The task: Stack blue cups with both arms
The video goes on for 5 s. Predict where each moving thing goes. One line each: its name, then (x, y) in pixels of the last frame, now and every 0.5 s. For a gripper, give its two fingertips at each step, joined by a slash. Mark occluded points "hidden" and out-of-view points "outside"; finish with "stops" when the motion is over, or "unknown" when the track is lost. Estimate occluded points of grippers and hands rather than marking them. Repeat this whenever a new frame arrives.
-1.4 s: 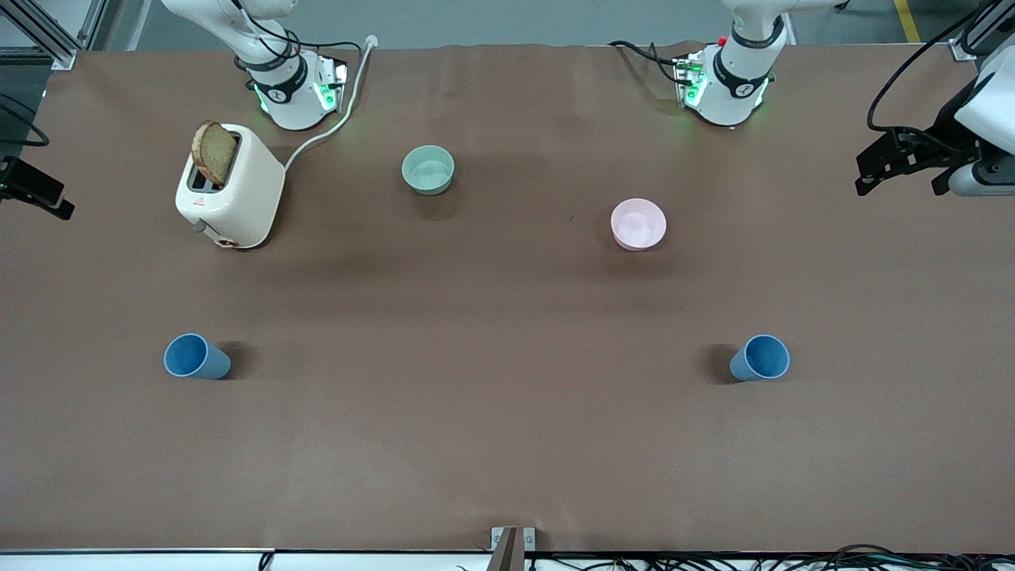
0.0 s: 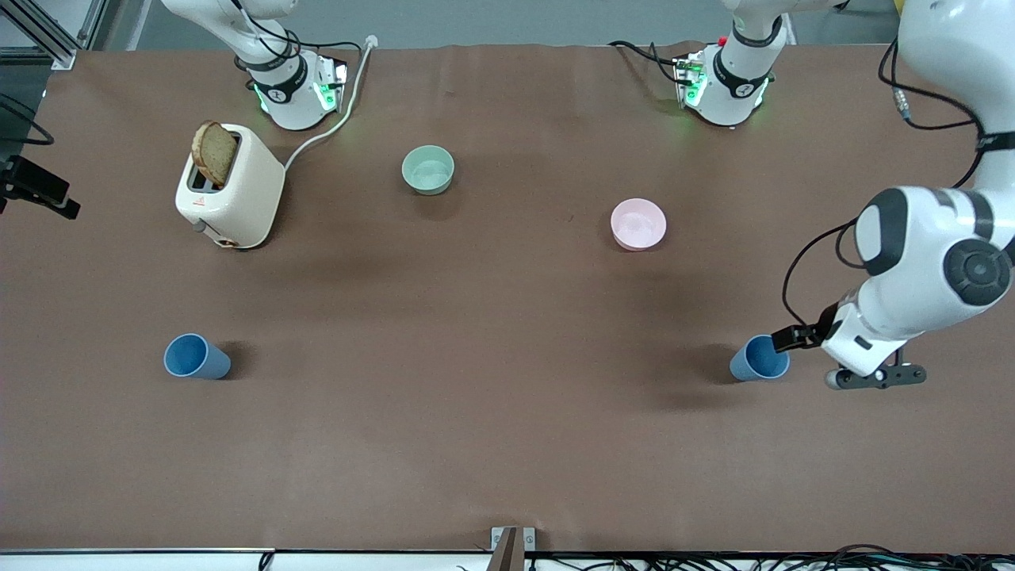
blue cup: (197, 357) (197, 357) (197, 357) (197, 357) (194, 357) (170, 357) (201, 333) (391, 281) (488, 270) (500, 277) (498, 279)
blue cup: (760, 358) (754, 359) (748, 360) (651, 340) (512, 292) (494, 293) stops
robot's left gripper: (780, 348)/(829, 344) (768, 361)/(799, 357) (778, 360)/(780, 360) (666, 338)/(668, 338) (524, 286)/(527, 285) (507, 289)/(511, 287) (524, 325)/(559, 310) (750, 303)/(808, 284) (875, 218)/(949, 211) (881, 190)/(953, 186) (850, 189)/(921, 188)
robot's right gripper: (7, 208)/(76, 213) (70, 308)/(128, 308) (104, 351)/(155, 348) (140, 358)/(186, 354) (169, 358)/(185, 356) (148, 360)/(150, 360) (180, 334)/(182, 334) (385, 267)/(387, 268) (477, 267)/(479, 267) stops

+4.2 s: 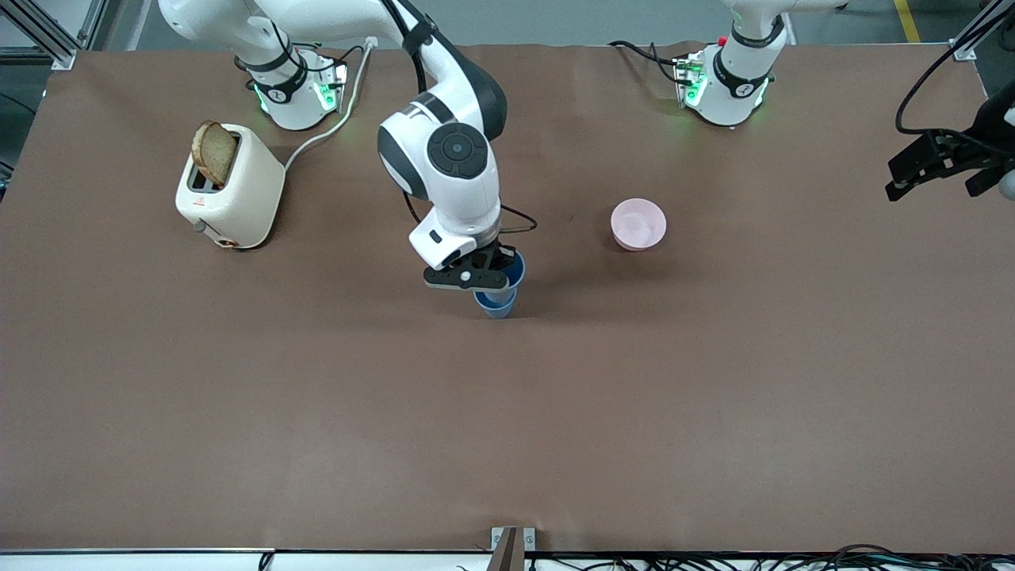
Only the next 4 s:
robot's left gripper: (891, 196)/(964, 192) (873, 190)/(945, 187) (848, 189)/(918, 187) stops
robot's right gripper: (478, 273)/(480, 273) (480, 271)/(482, 271) (474, 276)/(476, 276) (474, 276)/(476, 276) (477, 272)/(479, 272) (463, 273)/(490, 275) (288, 270)/(345, 285) (3, 222)/(71, 235) (12, 204)/(80, 213)

